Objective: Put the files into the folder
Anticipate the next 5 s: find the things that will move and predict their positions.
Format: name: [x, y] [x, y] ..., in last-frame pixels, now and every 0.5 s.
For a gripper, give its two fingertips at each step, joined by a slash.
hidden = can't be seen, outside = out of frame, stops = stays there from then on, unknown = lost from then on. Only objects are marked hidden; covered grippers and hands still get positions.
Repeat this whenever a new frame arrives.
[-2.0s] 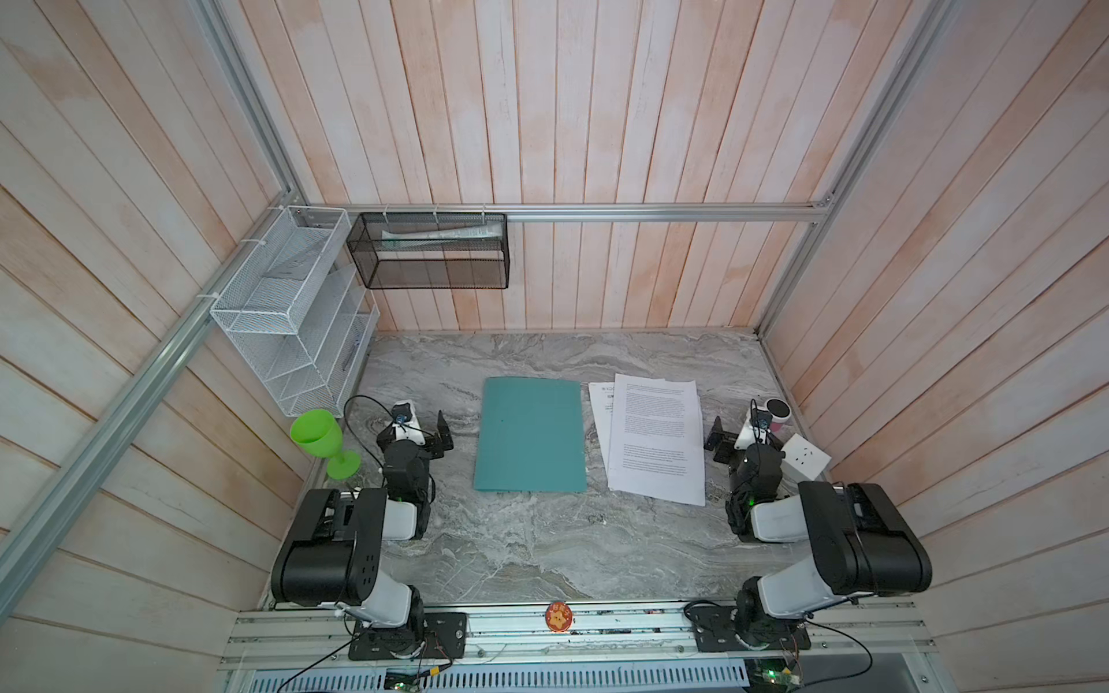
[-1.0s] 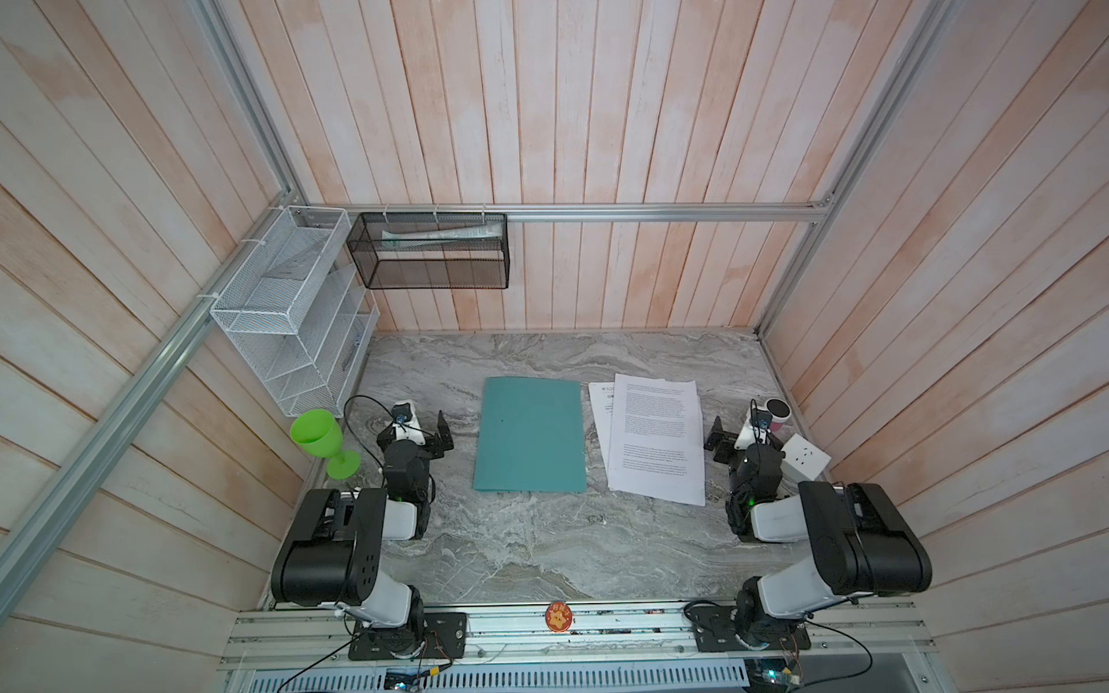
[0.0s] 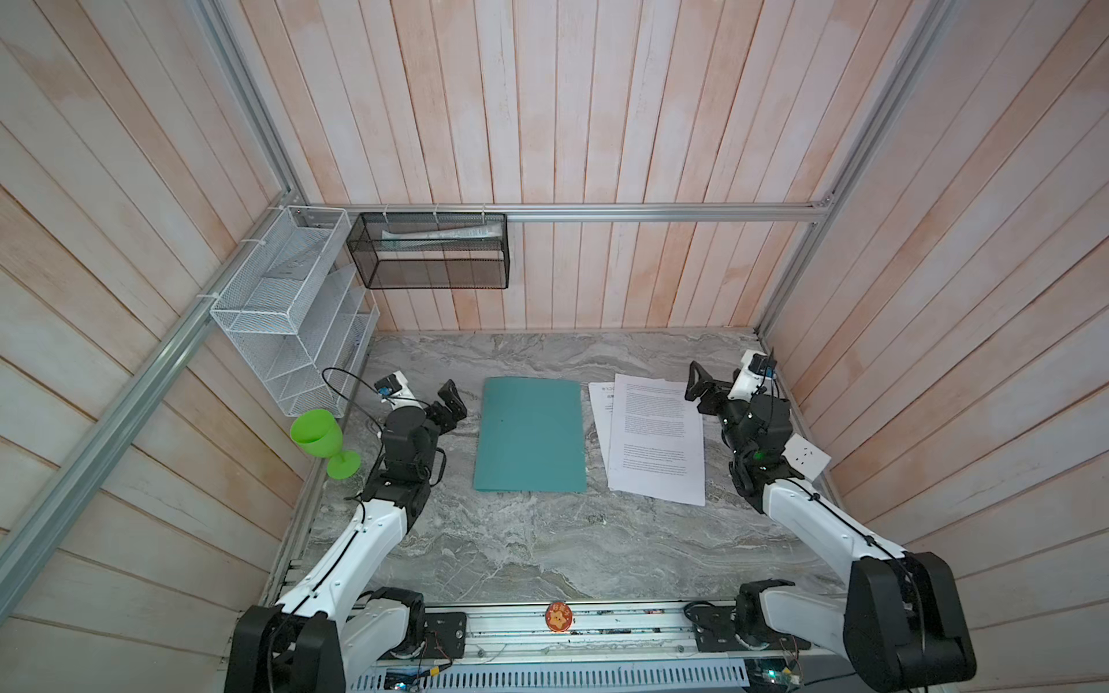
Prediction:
teal folder: [530, 435] [530, 435] [530, 435] [530, 435] [532, 433] [536, 428] [542, 419] stops
robot's left gripper: [415, 403]/[452, 384] [473, 492]/[489, 466] [481, 493]/[493, 468] [486, 494]/[499, 469] [494, 486]/[505, 464] [503, 477]/[511, 458] [513, 462]/[515, 455] [515, 451]/[515, 451] [515, 442]/[515, 442] [518, 443]/[518, 443] [509, 454]/[528, 433]
robot's right gripper: [693, 363]/[731, 371] [621, 416]/[633, 421] [610, 423]/[618, 429] [609, 425]/[617, 432] [608, 427]/[615, 433] [607, 429]/[612, 435] [607, 431]/[610, 435] [603, 433]/[606, 435] [589, 439]/[595, 443] [579, 438]/[582, 442] [570, 432]/[570, 433]

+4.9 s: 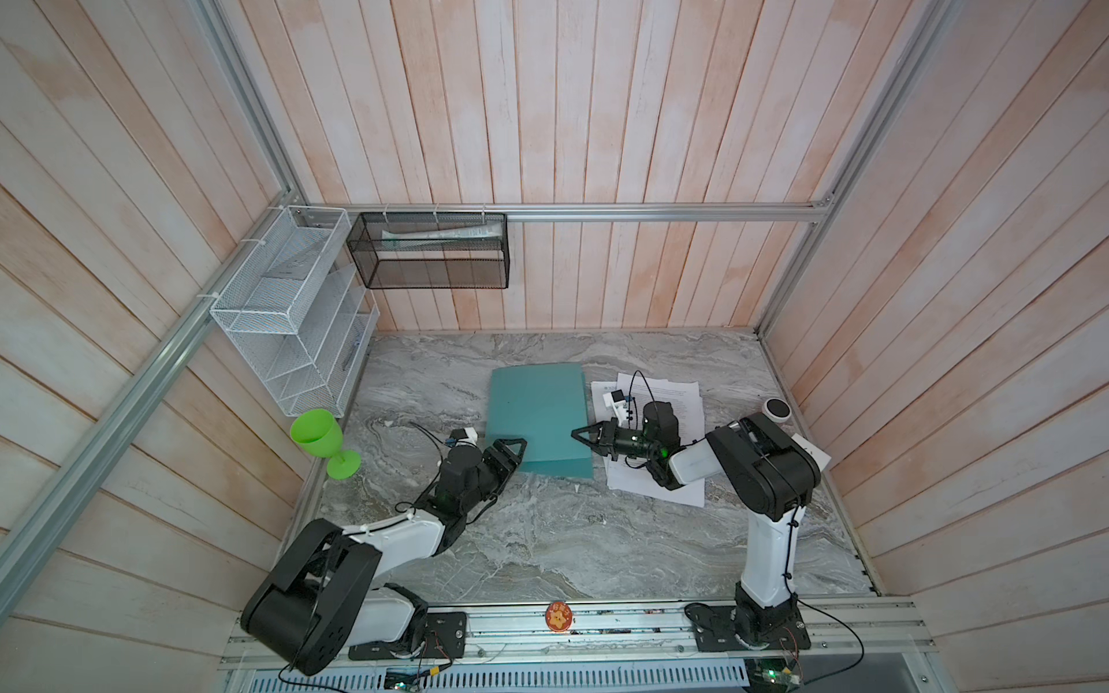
teal folder: [539, 418] [538, 416] [537, 423] [548, 426] [554, 433] [527, 442] [496, 447] [498, 449] [499, 450] [515, 449] [525, 449]
printed paper sheet: [657, 438] [657, 438] [657, 438] [659, 440] [669, 440] [669, 440] [669, 440] [669, 440] [669, 440] [675, 441] [681, 442]
printed paper sheet: [643, 435] [643, 435] [643, 435] [645, 437] [657, 438] [657, 438] [657, 438] [657, 438] [657, 438] [663, 437] [669, 437]
robot's left gripper: [513, 461]/[525, 442] [509, 459]/[553, 454] [506, 466]/[546, 477] [523, 461]/[532, 463] [513, 462]/[513, 462] [467, 484]/[486, 474] [430, 493]/[447, 468] [455, 468]/[474, 452] [493, 452]/[512, 445] [516, 440]/[530, 436] [531, 443]/[546, 439]
robot's right gripper: [572, 434]/[572, 434] [558, 428]/[558, 428] [556, 430]/[556, 430] [561, 434]/[561, 434] [569, 404]/[571, 411] [584, 400]/[586, 406] [580, 414]/[585, 418] [582, 414]/[588, 417] [618, 410]/[625, 413] [659, 405]/[666, 409] [672, 409]/[679, 414]

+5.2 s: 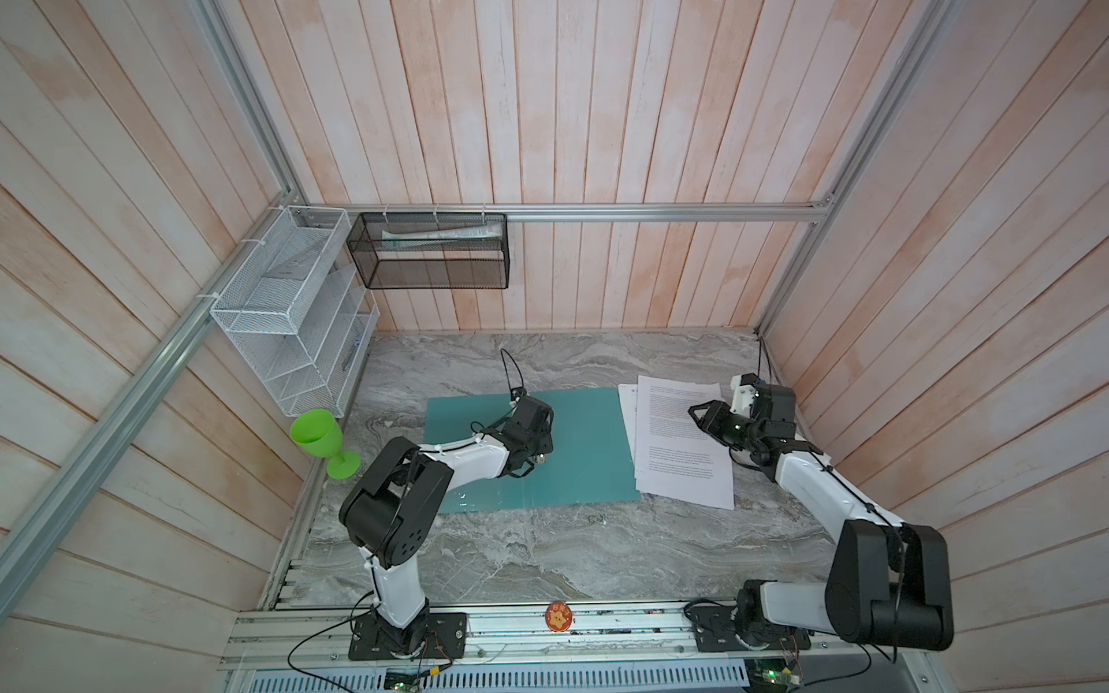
printed paper sheet: [683, 442] [683, 442] [683, 442] [683, 442] [677, 438] [672, 435] [668, 433] [664, 432] [659, 413] [596, 373] [546, 365]
robot's left gripper: [528, 437]/[547, 433] [617, 398]/[637, 400] [633, 421]/[649, 422] [641, 424]/[657, 426] [644, 430]/[659, 431] [643, 433]/[657, 433] [634, 426]/[647, 426] [627, 421]/[640, 421] [602, 393]/[615, 391] [533, 385]/[546, 380] [461, 417]/[481, 403]
robot's right gripper: [692, 410]/[702, 417] [724, 407]/[734, 417] [724, 399]/[731, 404] [720, 403]/[726, 408] [713, 404]/[718, 409] [699, 409]/[702, 414] [695, 410]/[699, 414] [681, 414]/[682, 414] [673, 387]/[673, 387] [611, 332]/[611, 332] [549, 337]/[549, 338]

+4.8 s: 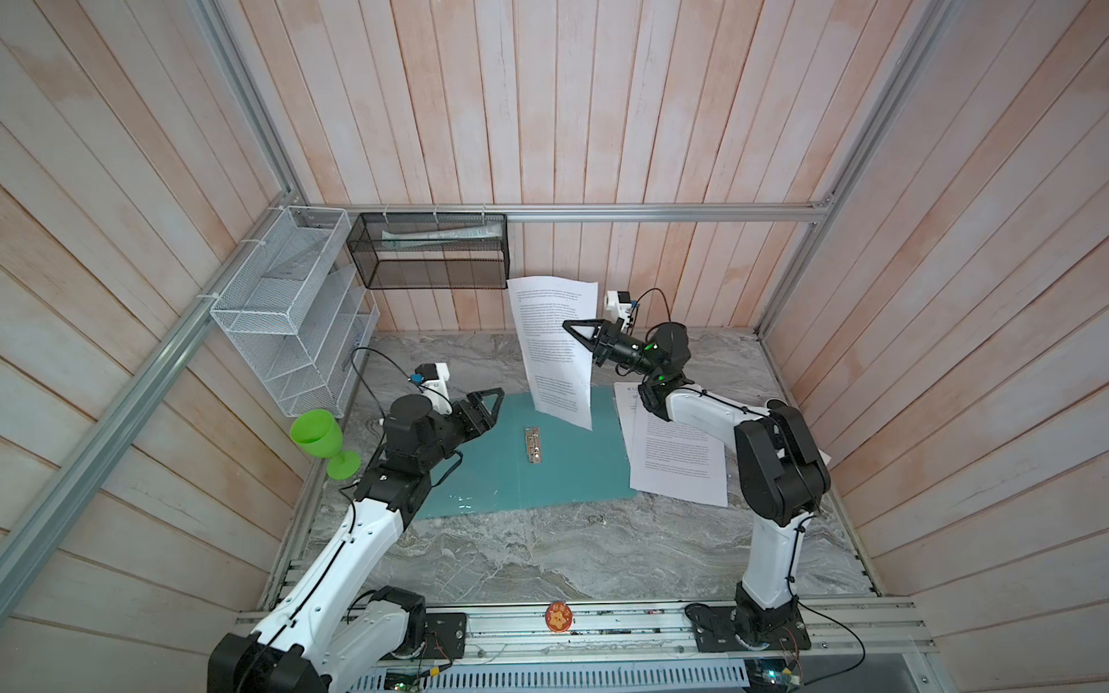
printed paper sheet: [556, 348] [530, 390] [520, 408] [513, 418] [505, 420] [501, 418] [496, 421] [486, 433] [475, 440] [469, 445] [464, 450]
robot's left gripper: [482, 403]/[502, 393] [460, 425]/[479, 410] [466, 434]/[485, 420] [467, 437]/[485, 423] [467, 441]/[485, 427] [467, 442]/[485, 428] [467, 443]/[485, 429] [467, 447]/[484, 433] [468, 454]/[485, 439] stops
robot's right gripper: [564, 323]/[564, 323] [540, 360]/[540, 360] [538, 386]/[538, 386] [524, 393]/[524, 393] [518, 391]/[518, 391] [513, 379]/[513, 379] [510, 384]/[511, 385] [504, 398]/[504, 398] [494, 405]/[494, 405] [486, 408]/[486, 408] [487, 414]/[487, 414]

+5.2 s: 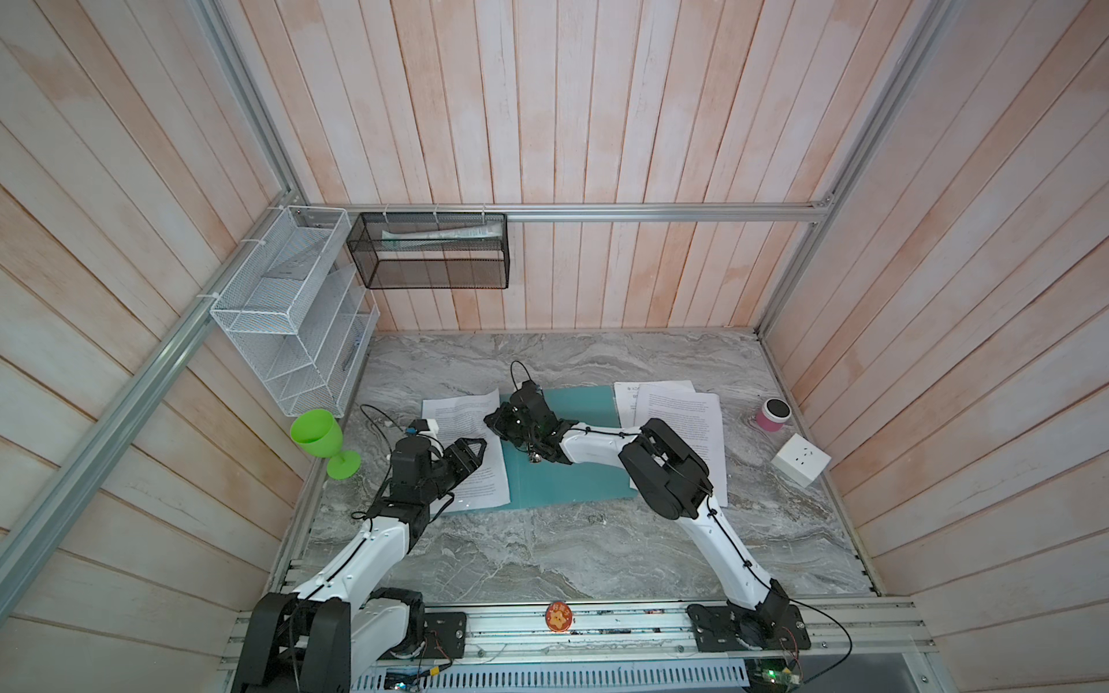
robot's left gripper: [468, 457]/[485, 442] [468, 459]/[484, 444] [467, 453]/[484, 438] [499, 444]/[523, 438] [492, 472]/[510, 468] [497, 474]/[510, 471] [492, 490]/[504, 486] stops
robot's right gripper: [484, 419]/[484, 419] [482, 424]/[486, 428] [504, 405]/[525, 417] [545, 436]/[558, 437] [567, 438]/[570, 438] [545, 435]/[549, 435] [532, 448]/[535, 448] [532, 455]/[535, 455] stops

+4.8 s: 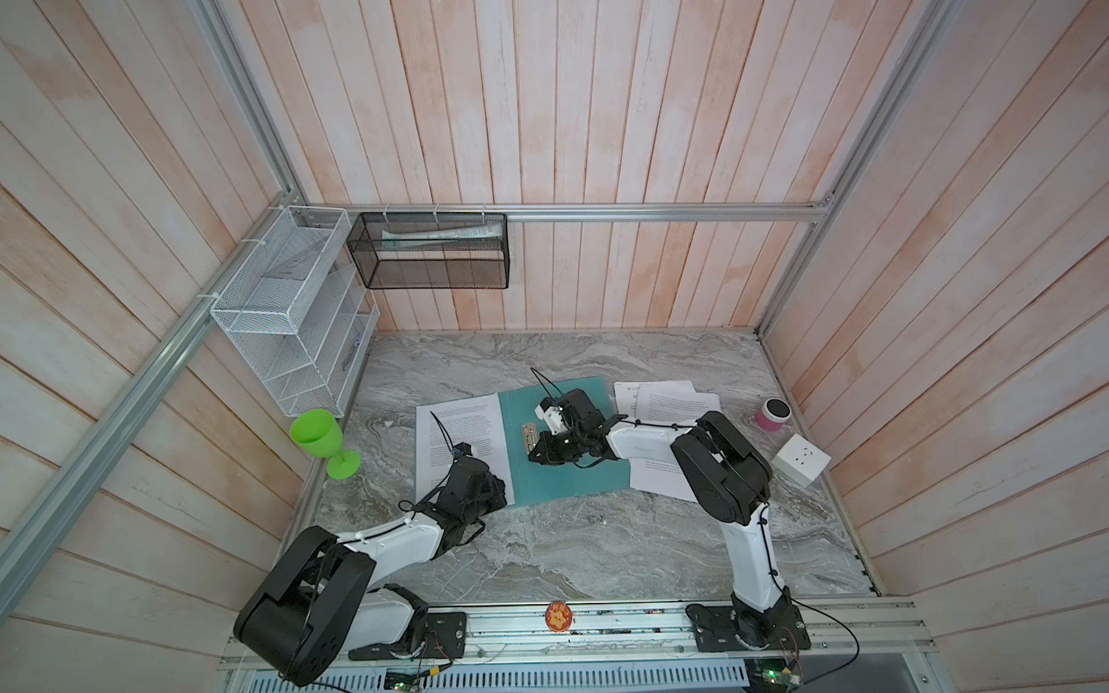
printed paper sheet: [461, 456] [465, 451] [477, 443] stops
robot's left gripper: [494, 489]/[503, 485] [496, 485]/[504, 481] [494, 480]/[501, 476] [493, 480]/[500, 476] [490, 484]/[497, 479] [489, 485]/[496, 480] [488, 486]/[495, 481] [481, 489]/[496, 481] [518, 445]/[539, 440] [578, 429]/[600, 429] [613, 419]/[634, 420]
robot's right gripper: [529, 458]/[530, 458] [537, 453]/[537, 453] [546, 451]/[546, 451] [549, 443]/[554, 445] [552, 449]/[552, 449] [538, 448]/[538, 448] [533, 425]/[533, 425] [543, 400]/[543, 400] [649, 385]/[652, 386] [725, 396]/[742, 406] [743, 433]/[767, 451]

